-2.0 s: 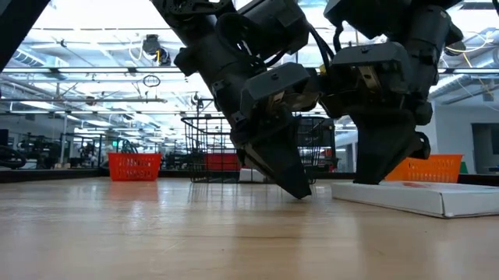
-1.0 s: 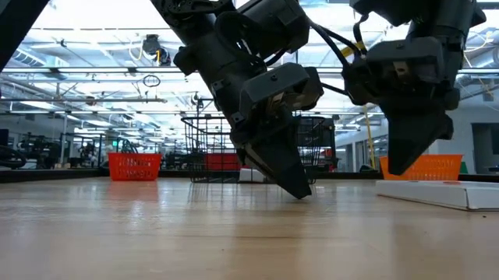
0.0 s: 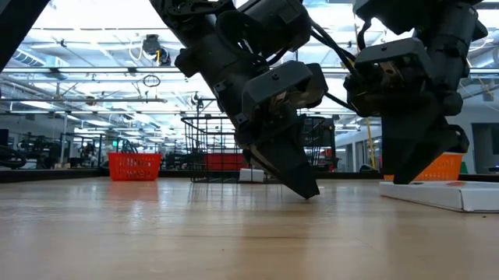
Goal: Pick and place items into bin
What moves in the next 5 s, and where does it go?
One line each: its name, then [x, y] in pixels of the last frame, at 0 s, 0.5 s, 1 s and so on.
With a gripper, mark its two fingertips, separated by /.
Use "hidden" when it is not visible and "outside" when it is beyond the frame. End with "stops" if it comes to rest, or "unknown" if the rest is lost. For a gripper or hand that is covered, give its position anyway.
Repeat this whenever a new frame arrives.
white and green Acer box: [456, 195] [470, 195] [479, 195] [478, 195] [433, 191] [365, 184] [361, 184] [361, 184] [361, 184] [361, 184] [369, 187]
robot's left gripper: [313, 192]/[315, 191] [320, 187]/[321, 187] [323, 185]/[324, 184] [350, 161]/[352, 159] [321, 185]/[322, 184] [316, 189]/[317, 188] [318, 188]/[320, 187] [335, 174]/[336, 172] [284, 103]/[284, 101] [212, 51]/[211, 48] [203, 56]/[203, 54]
robot's right gripper: [411, 203]/[421, 209] [425, 180]/[426, 189] outside outside outside [406, 168]/[406, 168] [374, 172]/[374, 172] [374, 167]/[374, 167] [373, 129]/[373, 129] [378, 173]/[378, 173] [393, 185]/[393, 185]

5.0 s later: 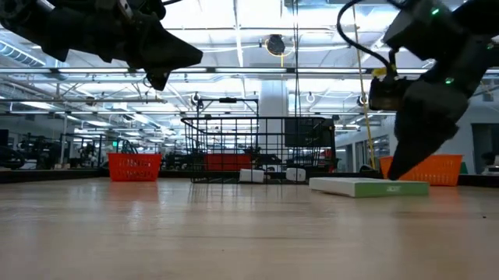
white and green Acer box: [369, 187] [384, 193] [400, 195] [415, 196] [415, 196] [415, 196] [415, 196] [415, 196] [415, 196] [401, 197] [400, 197]
robot's left gripper: [203, 56]/[203, 54] [203, 56]/[203, 53] [203, 56]/[203, 54] [204, 55]/[203, 52] [204, 53]/[204, 50] [205, 65]/[205, 63] [204, 68]/[204, 66] [204, 69]/[204, 67] [202, 75]/[202, 73] stops
robot's right gripper: [393, 185]/[393, 185] [428, 206]/[428, 206] [450, 201]/[450, 201] [407, 104]/[407, 104] [380, 65]/[369, 81] outside [376, 96]/[358, 102] [405, 153]/[382, 157] [412, 193]/[386, 192] [406, 216]/[387, 211] [403, 220]/[401, 220]

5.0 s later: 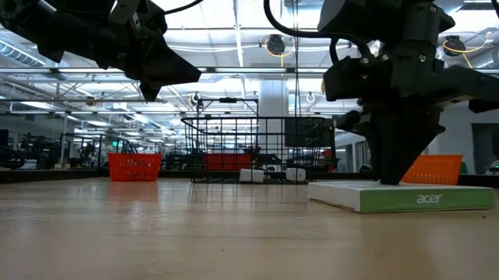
white and green Acer box: [400, 197] [393, 166] [394, 131] [401, 105] [405, 108] hidden hidden hidden hidden hidden hidden
robot's left gripper: [202, 76]/[202, 74] [203, 76]/[203, 74] [202, 77]/[202, 75] [202, 77]/[202, 75] [202, 76]/[202, 74] [200, 75]/[200, 72] [200, 74]/[200, 72] [200, 71]/[200, 69] [193, 31]/[192, 27] [190, 20]/[188, 17] [155, 57]/[153, 55]
robot's right gripper: [403, 220]/[401, 220] [388, 162]/[388, 162] [418, 127]/[419, 127] [436, 97]/[436, 97] [428, 113]/[428, 113] [441, 150]/[441, 150] [430, 156]/[439, 156] [406, 145]/[420, 146] [326, 78]/[331, 88] [333, 82]/[329, 95] [383, 90]/[370, 101]

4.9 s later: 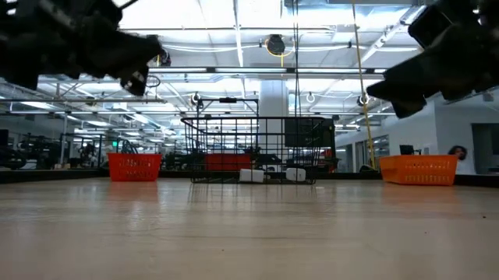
robot's left gripper: [162, 44]/[160, 41] [141, 56]/[139, 54] [140, 60]/[138, 57] [138, 70]/[136, 68] [131, 47]/[129, 45] [125, 44]/[122, 41] [115, 55]/[112, 53] [109, 51]/[106, 49] [107, 53]/[104, 51] [109, 52]/[106, 50] [109, 59]/[106, 58]
robot's right gripper: [379, 81]/[367, 94] [392, 62]/[377, 76] [408, 65]/[391, 77] [418, 65]/[402, 77] [420, 64]/[406, 75] [427, 57]/[412, 68] [424, 82]/[413, 90] [416, 93]/[408, 100] [427, 64]/[412, 74] [416, 68]/[401, 77] [397, 82]/[388, 88]

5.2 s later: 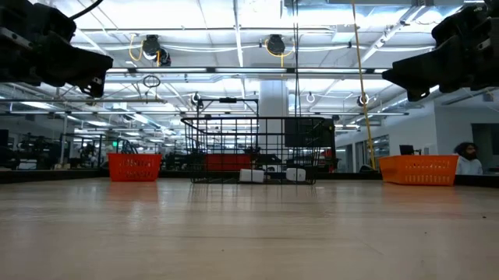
robot's right gripper: [396, 90]/[388, 96] [395, 84]/[387, 91] [394, 74]/[386, 82] stops

